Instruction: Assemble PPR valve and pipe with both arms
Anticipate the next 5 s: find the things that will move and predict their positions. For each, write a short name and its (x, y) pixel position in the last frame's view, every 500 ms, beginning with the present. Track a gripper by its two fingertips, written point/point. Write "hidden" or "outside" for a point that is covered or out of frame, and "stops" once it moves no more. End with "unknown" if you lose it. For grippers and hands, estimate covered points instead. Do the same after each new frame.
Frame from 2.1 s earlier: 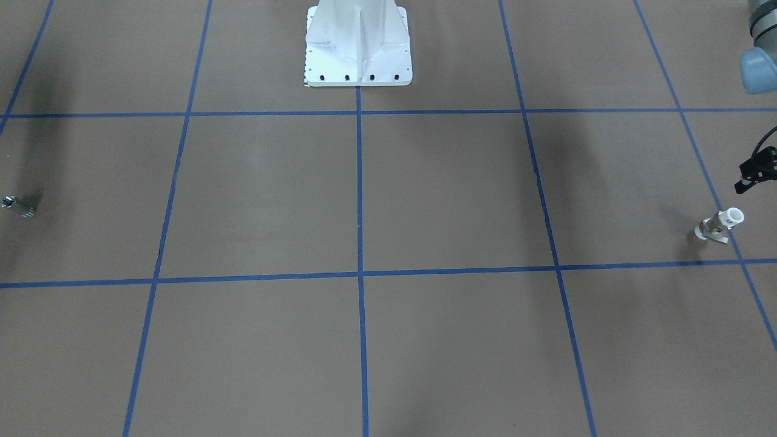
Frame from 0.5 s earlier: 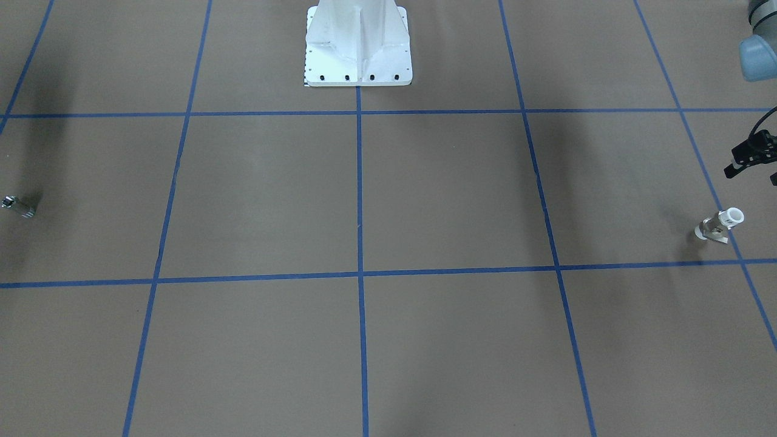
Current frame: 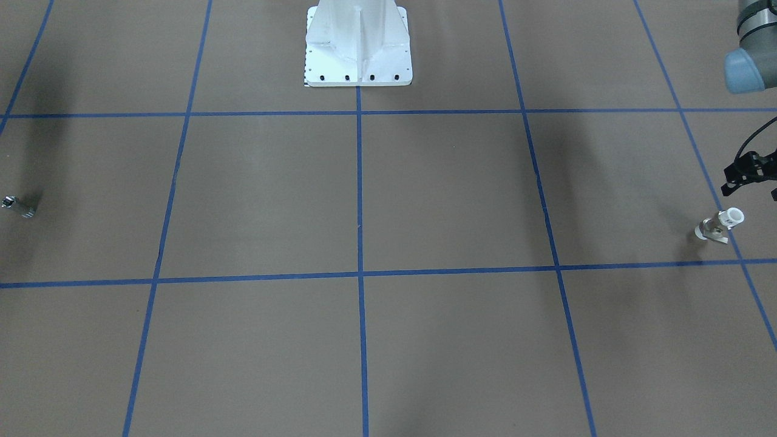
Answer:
white PPR valve: (719, 226) (719, 226) (719, 226) (719, 226) (719, 226) (719, 226) (719, 226) (719, 226) (719, 226) (705, 223) (645, 212)
robot's left gripper: (771, 200)/(724, 194) (751, 214)/(706, 208) (748, 215)/(706, 209) (735, 213)/(700, 207) (735, 212)/(700, 207) (739, 213)/(703, 208) (744, 214)/(708, 209) (748, 220)/(711, 215) (745, 221)/(715, 218) (742, 222)/(725, 221) (737, 217)/(720, 217)

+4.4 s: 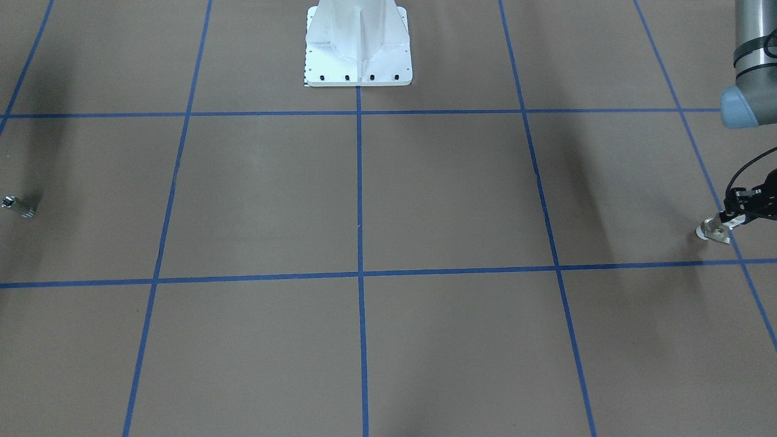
white PPR valve: (720, 226) (660, 215) (599, 204) (528, 195) (428, 195) (363, 195) stops
robot's left gripper: (740, 222)/(724, 220) (745, 222)/(727, 222) (622, 191)/(606, 192) (449, 166)/(432, 169) (380, 178)/(363, 182) (371, 185)/(355, 189) (371, 186)/(354, 190) (370, 185)/(353, 189) (381, 177)/(337, 185) (426, 166)/(382, 170) (460, 161)/(416, 162)
robot's right gripper: outside outside outside outside outside outside outside outside outside outside (8, 180)/outside

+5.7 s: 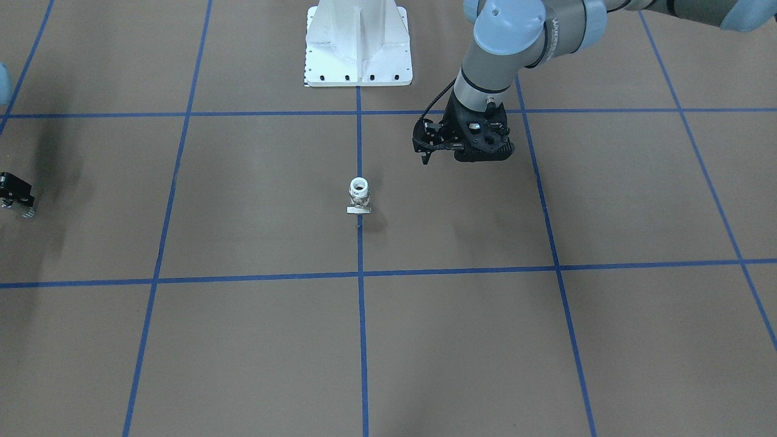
small metal pipe fitting: (18, 206) (18, 206) (18, 206) (83, 209) (163, 212) (239, 208) (310, 191) (343, 182) (354, 181) stops
robot's left gripper: (469, 158)/(426, 160) (471, 157)/(428, 158) (471, 157)/(428, 158) (477, 156)/(434, 157) (537, 154)/(492, 153) (625, 161)/(579, 156) (647, 164)/(599, 158) stops
robot's right gripper: (27, 197)/outside (26, 200)/outside (20, 202)/(5, 202) (32, 206)/(17, 207) (112, 219)/(96, 218) (254, 205)/(240, 202) (324, 189)/(310, 184) (345, 181)/(331, 177) (356, 181)/(343, 176) stops

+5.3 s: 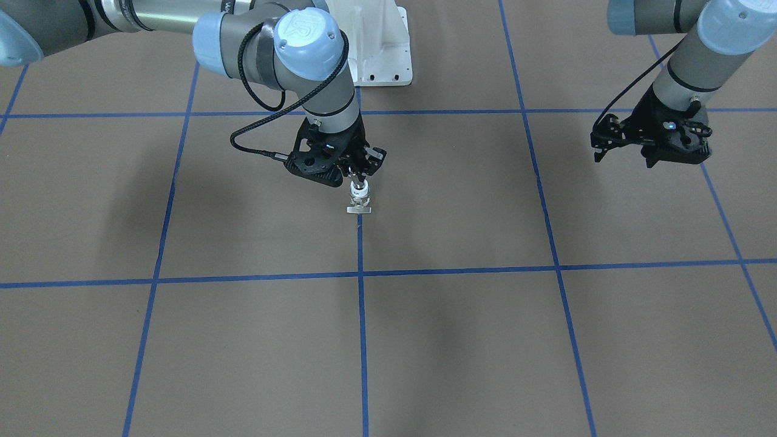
robot's left gripper: (646, 165)/(598, 159) (646, 165)/(598, 159) (646, 165)/(598, 159) (645, 164)/(597, 158) (645, 164)/(597, 158) (646, 164)/(598, 158) (646, 165)/(598, 159) (645, 165)/(597, 159) (656, 161)/(609, 154) (715, 162)/(665, 152) (753, 152)/(704, 139)
robot's right gripper: (360, 179)/(347, 174) (361, 182)/(348, 178) (362, 184)/(349, 180) (361, 184)/(348, 180) (361, 184)/(348, 180) (364, 185)/(344, 179) (365, 185)/(342, 178) (369, 181)/(332, 169) (286, 168)/(244, 158) (156, 171)/(109, 167) (8, 169)/outside

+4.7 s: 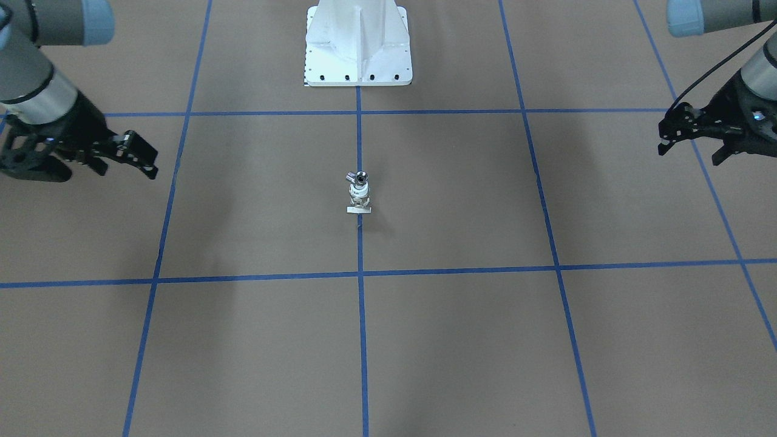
robot's left gripper: (733, 161)/(681, 150) (762, 148)/(714, 133) outside/(776, 132) outside outside outside outside stops
robot's right gripper: (112, 173)/(64, 171) outside outside outside outside outside outside stops

